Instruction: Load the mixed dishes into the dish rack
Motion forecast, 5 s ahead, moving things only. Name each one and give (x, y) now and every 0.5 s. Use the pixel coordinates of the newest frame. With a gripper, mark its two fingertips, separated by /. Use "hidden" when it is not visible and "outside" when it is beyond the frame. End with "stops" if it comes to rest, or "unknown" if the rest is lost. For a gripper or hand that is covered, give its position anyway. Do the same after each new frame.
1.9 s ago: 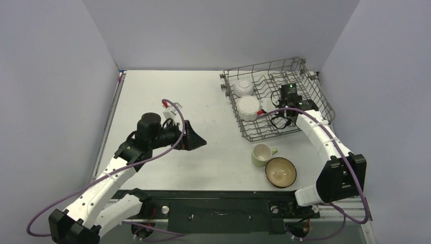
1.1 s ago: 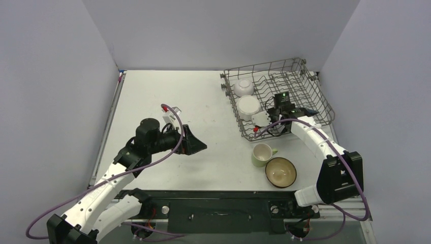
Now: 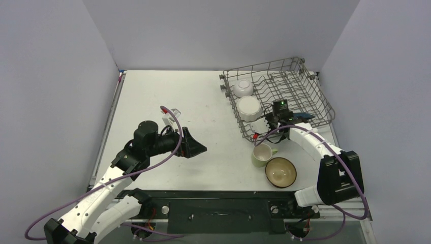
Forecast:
robot's right gripper: (281, 118)/(279, 112) (284, 120)/(279, 106) (288, 121)/(284, 104) (292, 131)/(290, 113) (283, 132)/(293, 112) (283, 104)/(310, 104) (299, 118)/(309, 131) (294, 117)/(299, 130) (291, 110)/(294, 123) (289, 105)/(293, 117) (290, 106)/(295, 119)

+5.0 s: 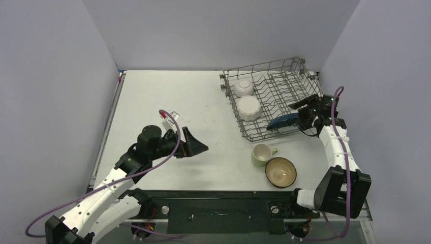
light green mug: (263, 155) (263, 155) (263, 155) (263, 155) hidden hidden (262, 154) (246, 146) (228, 137) (225, 127) (223, 121)
robot's left gripper: (196, 148)/(208, 147) (196, 149)/(208, 147) (209, 158)/(223, 159) (239, 151)/(259, 150) (246, 151)/(261, 151) (250, 152)/(257, 152) (250, 151)/(252, 152) (238, 138)/(239, 138) (218, 126)/(219, 127) (216, 113)/(217, 114) (213, 106)/(213, 108)
robot's right gripper: (290, 106)/(295, 119) (294, 115)/(300, 127) (289, 121)/(303, 129) (292, 123)/(308, 130) (300, 124)/(318, 132) (299, 128)/(317, 136) (299, 129)/(317, 136) (281, 126)/(298, 131) (250, 111)/(255, 119) (234, 111)/(235, 120) (237, 104)/(234, 112)

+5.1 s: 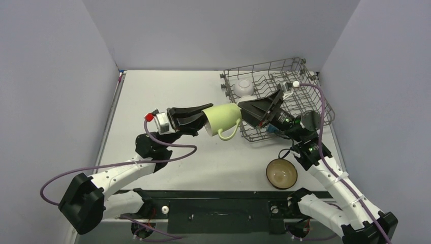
light green mug: (223, 120) (226, 126) (226, 127) (227, 127) (227, 127) (227, 127) (230, 122) (246, 111) (274, 99) (297, 91) (299, 89)
robot's left gripper: (213, 105)/(214, 107) (217, 109)/(218, 111) (218, 110)/(219, 112) (218, 106)/(219, 108) (219, 110)/(220, 112) (220, 109)/(220, 112) (216, 99)/(221, 112) (194, 90)/(208, 111) (169, 103)/(186, 110) (168, 122)/(184, 126) (176, 126)/(191, 132)
robot's right gripper: (237, 104)/(234, 111) (231, 112)/(234, 119) (227, 116)/(228, 125) (229, 118)/(224, 126) (227, 119)/(223, 127) (227, 121)/(224, 127) (228, 116)/(224, 124) (243, 103)/(239, 113) (269, 98)/(278, 109) (295, 84)/(310, 93) (296, 70)/(312, 75)

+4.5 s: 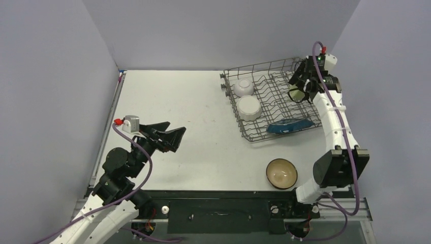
brown bowl: (281, 174) (281, 174) (281, 174) (281, 174) (281, 174) (281, 174) (281, 174) (281, 174) (281, 174) (282, 175) (267, 168)
robot's left gripper: (169, 122)/(184, 126) (176, 126)/(191, 132) (177, 128)/(193, 133) (177, 127)/(192, 132) (181, 130)/(195, 134) (187, 138)/(200, 141) (214, 156)/(229, 163) (255, 163)/(274, 174) (263, 167)/(273, 173) (268, 167)/(271, 169) (257, 163)/(258, 164)
robot's right gripper: (295, 83)/(311, 92) (297, 70)/(312, 75) (298, 83)/(312, 88) (295, 85)/(309, 89) (295, 82)/(312, 86) (303, 68)/(321, 74) (292, 91)/(313, 99) (306, 114)/(327, 127) (318, 125)/(339, 141) (316, 128)/(337, 143) (308, 127)/(329, 140)

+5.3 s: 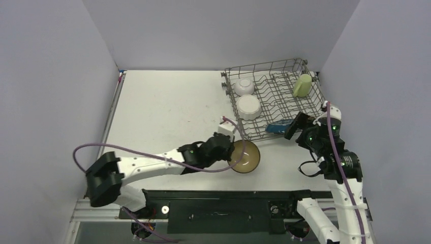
brown bowl: (244, 156) (224, 142) (215, 135) (214, 135) (214, 134) (213, 135) (212, 136) (212, 138) (211, 136) (215, 137) (237, 118)
robot's left gripper: (232, 147)/(234, 147) (206, 131)/(208, 131) (208, 128)/(209, 128) (208, 129)/(209, 129) (206, 127)/(207, 128) (206, 128)/(207, 128) (205, 128)/(206, 128) (205, 129)/(206, 129) (205, 128)/(206, 129) (202, 121)/(210, 123) (188, 118)/(203, 120)
robot's right gripper: (286, 129)/(307, 137) (240, 131)/(251, 135) (220, 130)/(230, 133) (215, 129)/(226, 133) (213, 129)/(225, 135) (212, 132)/(223, 137) (212, 134)/(222, 139) (212, 136)/(221, 141) (213, 136)/(220, 140) (217, 135)/(224, 142) (239, 116)/(244, 125)

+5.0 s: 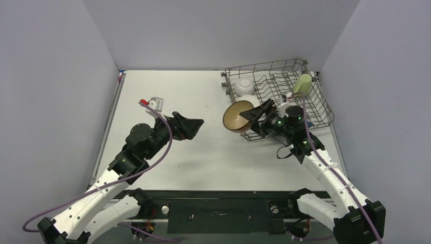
brown bowl: (239, 117) (279, 84) (290, 78) (287, 86) (285, 89) (285, 90) (287, 90) (288, 90) (287, 91) (288, 88) (284, 86)
robot's left gripper: (187, 118)/(202, 120) (184, 121)/(199, 124) (185, 123)/(200, 127) (190, 125)/(205, 129) (197, 128)/(211, 131) (198, 128)/(212, 131) (198, 130)/(212, 133) stops
robot's right gripper: (241, 114)/(246, 123) (278, 80)/(286, 91) (288, 72)/(300, 78) (294, 64)/(295, 64) (289, 69)/(295, 71) (274, 78)/(286, 79) (275, 88)/(278, 88) (275, 91)/(280, 90) (277, 92)/(278, 92) (281, 79)/(282, 80) (287, 77)/(287, 78)

